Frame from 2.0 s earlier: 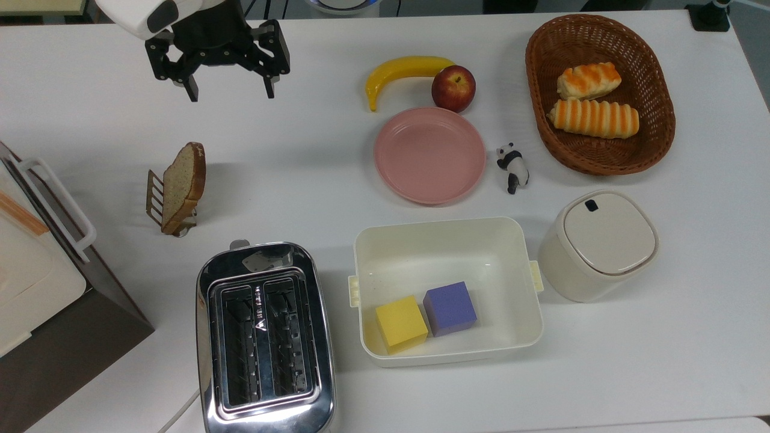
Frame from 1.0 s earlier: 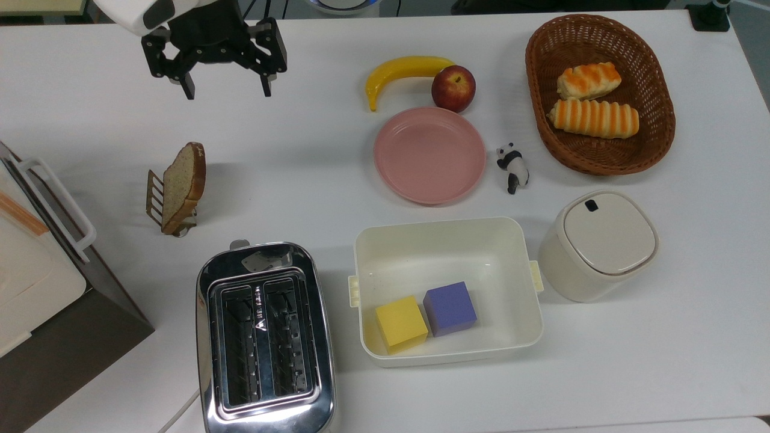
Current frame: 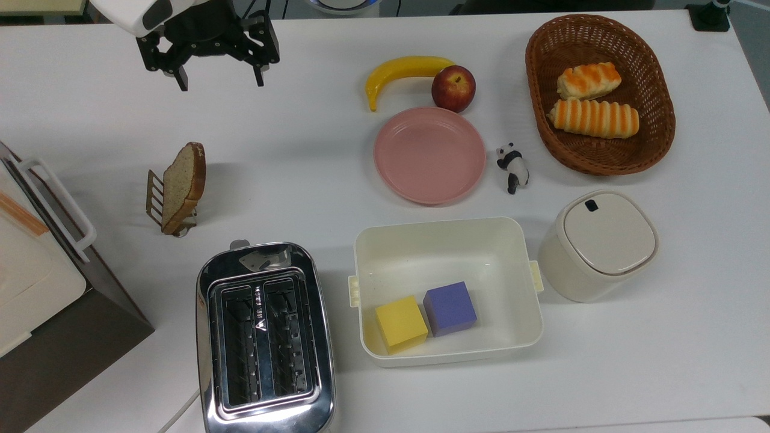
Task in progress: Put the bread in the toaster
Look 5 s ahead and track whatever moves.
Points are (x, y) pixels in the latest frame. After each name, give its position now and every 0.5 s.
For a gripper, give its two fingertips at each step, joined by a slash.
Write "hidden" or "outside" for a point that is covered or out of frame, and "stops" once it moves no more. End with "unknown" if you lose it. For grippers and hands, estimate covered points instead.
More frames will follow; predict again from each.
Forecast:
gripper: (188, 85)/(258, 81) (183, 83)/(252, 79) (148, 79)/(216, 80) (154, 106)/(218, 106) (160, 128)/(222, 129) (174, 144)/(232, 146) (186, 152)/(228, 153) (184, 152)/(225, 153) (190, 154)/(218, 155) (190, 154)/(212, 155) (194, 154)/(209, 155)

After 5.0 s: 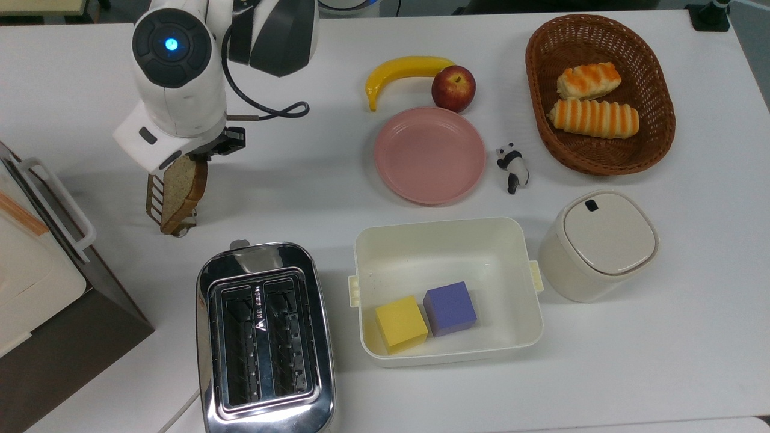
slice of bread: (185, 188) (184, 186) (174, 180) (160, 178) (169, 202) (170, 235) (179, 266) (213, 289) (229, 295) (240, 294) (228, 297)
gripper: (195, 154)/(208, 155) (195, 154)/(205, 154) (184, 146)/(195, 147) (180, 132)/(186, 133) (193, 154)/(196, 154) (196, 180)/(200, 180) (216, 208)/(220, 208) (248, 233)/(252, 233) (272, 238)/(275, 237) (279, 238)/(282, 238) (251, 239)/(254, 239)

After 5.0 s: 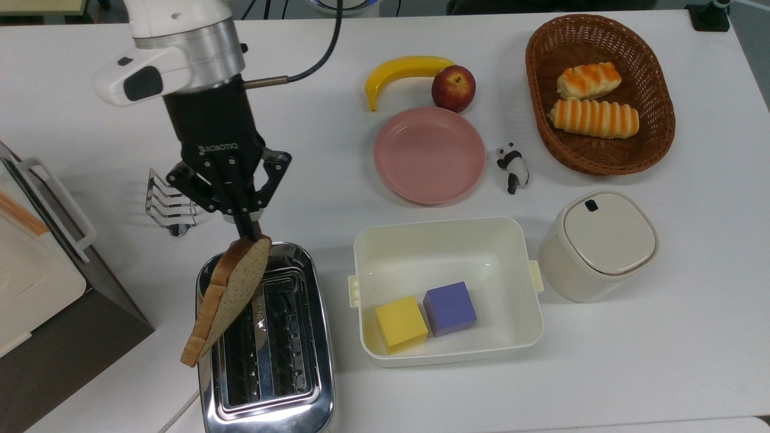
slice of bread: (227, 297) (223, 296) (216, 298) (214, 296) (205, 298) (197, 300) stops
gripper: (250, 239)/(253, 239) (222, 238)/(225, 238) (216, 237)/(219, 237) (209, 234)/(227, 233) (200, 231)/(238, 228) (204, 225)/(243, 221) (186, 218)/(224, 215) (166, 200)/(201, 202) (150, 208)/(177, 218) (142, 235)/(165, 248) (146, 241)/(168, 254)

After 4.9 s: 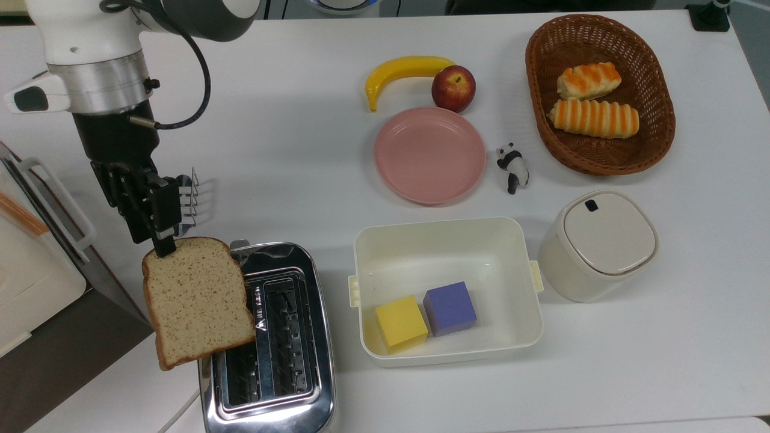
slice of bread: (197, 301) (199, 303) (209, 308) (219, 301) (226, 291) (226, 285) (221, 285) (222, 287) (222, 292) (220, 295) (189, 315)
gripper: (145, 241)/(167, 253) (160, 252)/(177, 260) (186, 262)/(191, 264) (205, 263)/(210, 264) (218, 243)/(223, 244) (220, 239)/(225, 240) (211, 233)/(243, 240) (207, 231)/(239, 237) (212, 240)/(216, 240) (211, 250)/(223, 253) (184, 234)/(246, 245)

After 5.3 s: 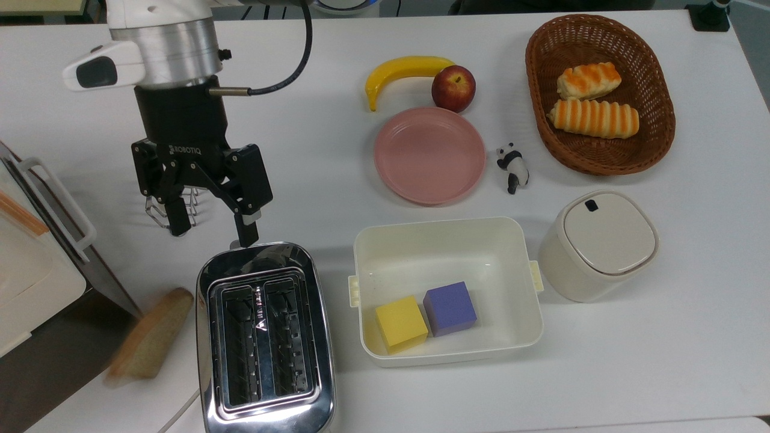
slice of bread: (150, 338) (232, 247) (283, 211) (296, 202) stops
gripper: (185, 233)/(246, 244) (193, 232)/(254, 243) (176, 216)/(239, 223) (198, 194)/(259, 195) (224, 178)/(282, 172) (230, 186)/(286, 177) (233, 194)/(285, 184) (237, 203)/(288, 193) (245, 205)/(292, 195) (257, 205)/(292, 198) (264, 202)/(269, 201)

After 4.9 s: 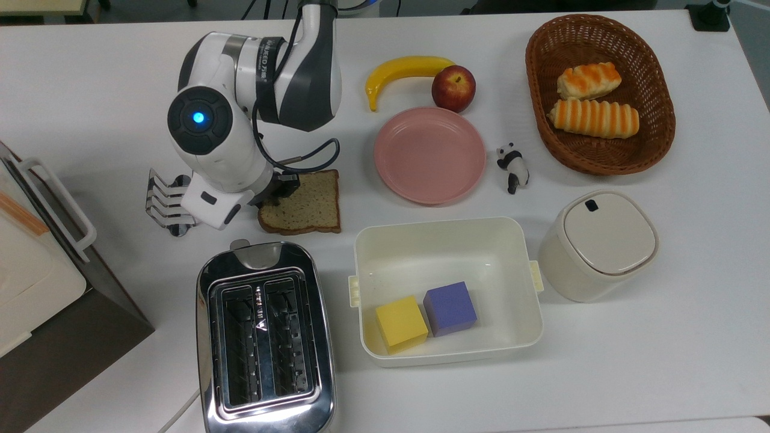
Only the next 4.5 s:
slice of bread: (300, 203) (302, 204) (298, 208) (291, 204) (281, 189) (259, 174) (222, 174) (178, 195) (153, 204) (151, 249)
gripper: (262, 203)/(278, 200) (265, 202)/(267, 201) (258, 198)/(261, 197) (253, 186)/(255, 186) (238, 170)/(241, 169) (212, 140)/(215, 140) (177, 138)/(180, 138) (129, 148)/(133, 148) (102, 150)/(107, 150) (104, 199)/(108, 199)

